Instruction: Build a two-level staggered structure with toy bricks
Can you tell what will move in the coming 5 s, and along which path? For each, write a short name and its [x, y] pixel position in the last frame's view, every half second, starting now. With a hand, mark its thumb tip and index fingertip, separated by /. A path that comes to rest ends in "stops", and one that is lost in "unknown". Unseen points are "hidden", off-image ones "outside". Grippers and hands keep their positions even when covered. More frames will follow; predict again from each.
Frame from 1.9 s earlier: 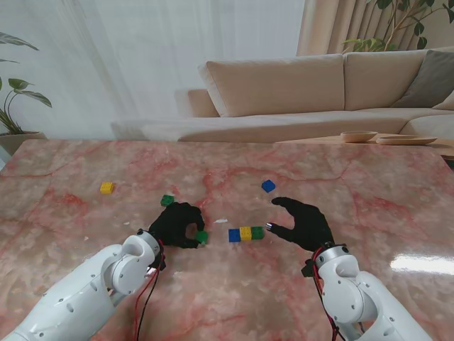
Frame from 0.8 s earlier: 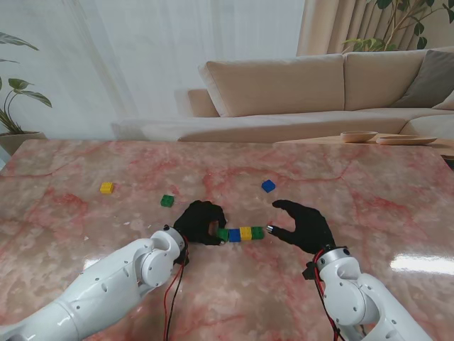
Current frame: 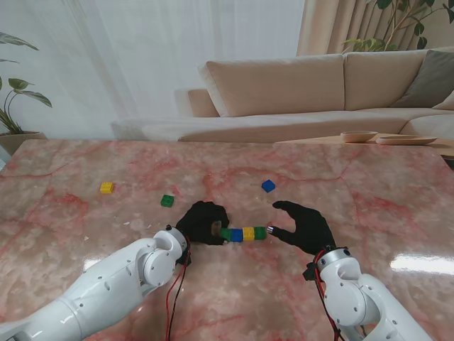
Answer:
blue toy brick: [268, 185] [268, 185] [268, 185] [268, 185] [268, 185] [268, 185] [268, 185] [268, 186] [266, 188] [263, 190] [262, 192]
left hand: [226, 242]/[226, 227] [227, 244]/[228, 223] [229, 237]/[228, 207] [222, 227]/[217, 197] [210, 227]/[205, 199] [203, 226]/[197, 198] [195, 228]/[190, 199] [190, 229]/[185, 201] [188, 230]/[183, 202] stops
right hand: [267, 229]/[272, 205] [267, 229]/[272, 205] [267, 227]/[272, 203] [268, 215]/[273, 191] [270, 203]/[278, 181] [267, 193]/[282, 174] [263, 191]/[276, 175] [260, 192]/[274, 178] [259, 195]/[270, 181] [258, 196]/[267, 183] [258, 199]/[263, 185]

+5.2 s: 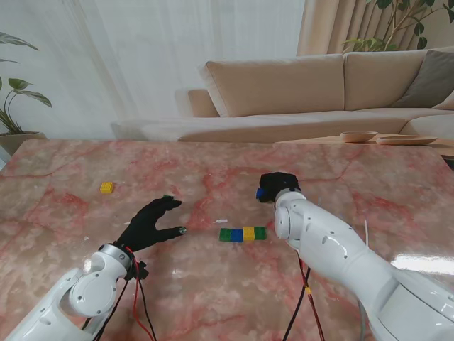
blue toy brick: [262, 193] [266, 200] [267, 204] [269, 204] [267, 210] [260, 220] [258, 224] [257, 227] stops
right hand: [259, 200]/[262, 186] [265, 207]/[266, 193] [267, 211]/[267, 196] [268, 211]/[270, 196] [265, 217]/[268, 201] [259, 227]/[260, 211] [257, 233]/[258, 217] [256, 235]/[256, 218] stops

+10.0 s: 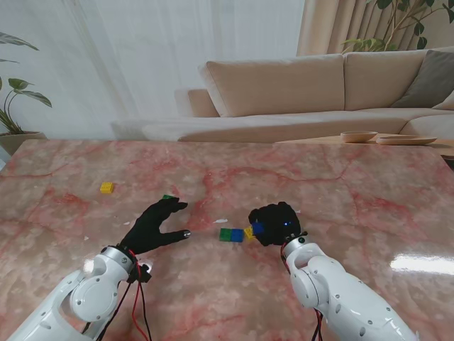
robot's right hand: [260, 228] [258, 226] [257, 225] [258, 225] [257, 225] [257, 224] [257, 223] [259, 217] [260, 220] stops

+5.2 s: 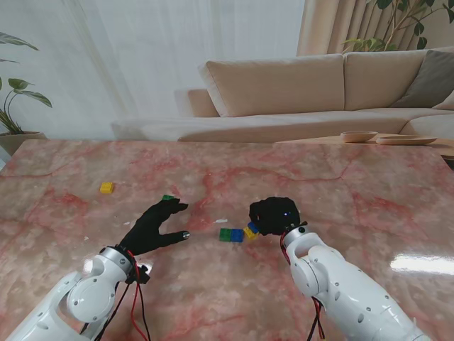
left hand: [189, 234]/[188, 205] [189, 235]/[188, 206] [189, 235]/[187, 206] [188, 235]/[186, 206] [187, 234]/[185, 204] [186, 232]/[185, 203] [185, 232]/[183, 203] [184, 232]/[182, 203] [176, 216]/[174, 190] [168, 196]/[166, 175] [165, 195]/[169, 174]
right hand: [258, 228]/[252, 219] [259, 228]/[252, 218] [260, 228]/[253, 218] [259, 225]/[254, 217] [259, 225]/[252, 213] [261, 230]/[249, 208] [259, 234]/[249, 216] [257, 239]/[252, 222] stops

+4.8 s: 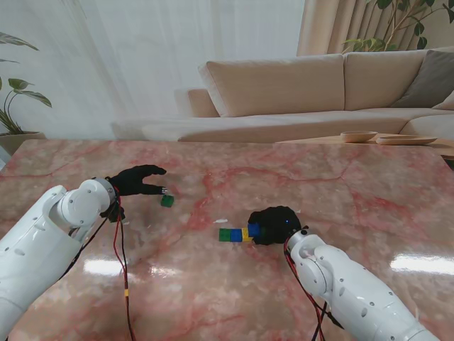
green toy brick: [167, 201] [167, 201] [167, 201] [167, 201] [167, 202] [168, 203] [171, 203] [186, 202] [211, 209] [233, 220] [240, 225]
left hand: [167, 190]/[166, 172] [162, 202]/[175, 178] [163, 209]/[180, 190] [165, 208]/[174, 192] [167, 207]/[169, 195] [167, 208]/[170, 196] [169, 210]/[173, 197] [187, 210]/[187, 196] [212, 216]/[211, 202] [234, 228]/[233, 213] [240, 232]/[241, 217]

